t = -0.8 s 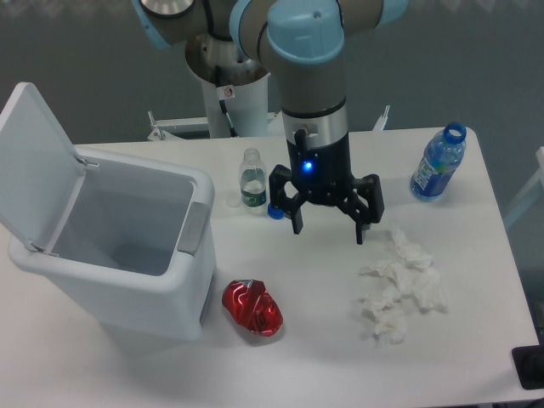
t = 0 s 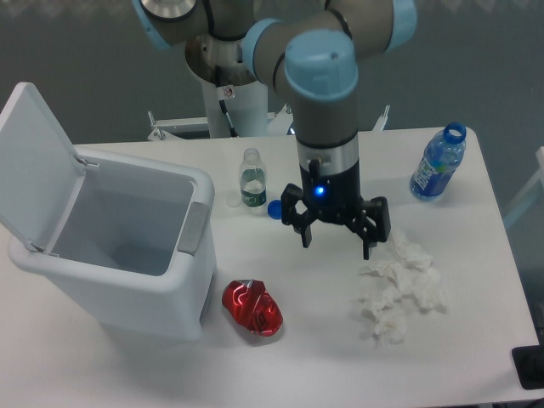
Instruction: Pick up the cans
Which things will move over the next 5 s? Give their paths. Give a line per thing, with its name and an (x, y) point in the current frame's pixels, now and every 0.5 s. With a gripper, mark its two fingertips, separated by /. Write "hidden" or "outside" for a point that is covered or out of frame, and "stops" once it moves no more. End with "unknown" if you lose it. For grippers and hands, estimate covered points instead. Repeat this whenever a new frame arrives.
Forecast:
gripper: (365, 254)/(309, 243) (349, 276)/(298, 262) (339, 287)/(290, 272) (346, 276)/(294, 276) (358, 254)/(313, 274) (322, 265)/(280, 287) (303, 292)/(260, 312) (302, 296)/(261, 319) (303, 306)/(264, 330) (303, 308)/(266, 336) (296, 309)/(260, 337)

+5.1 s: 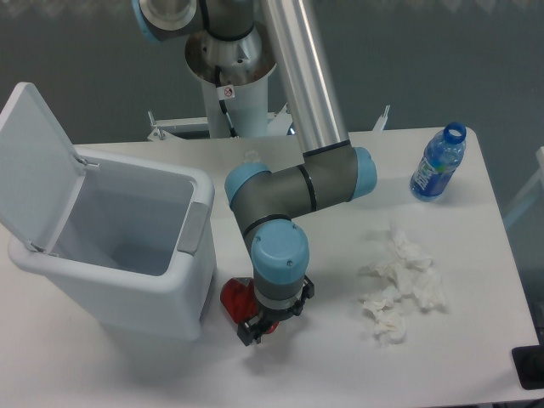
crushed red can: (250, 306) (248, 303) (257, 297) (252, 298) (252, 298) (252, 298) (252, 298) (252, 300) (252, 300) (278, 291) (332, 269)
gripper: (295, 308)/(259, 336) (285, 308)/(249, 335) (288, 307)/(251, 336) (289, 303)/(252, 330) (286, 298)/(250, 325) (287, 297)/(251, 324) (283, 299)/(250, 324) (278, 303)/(253, 321) (278, 304)/(253, 321) (298, 297)/(268, 310) (356, 275)/(322, 281)

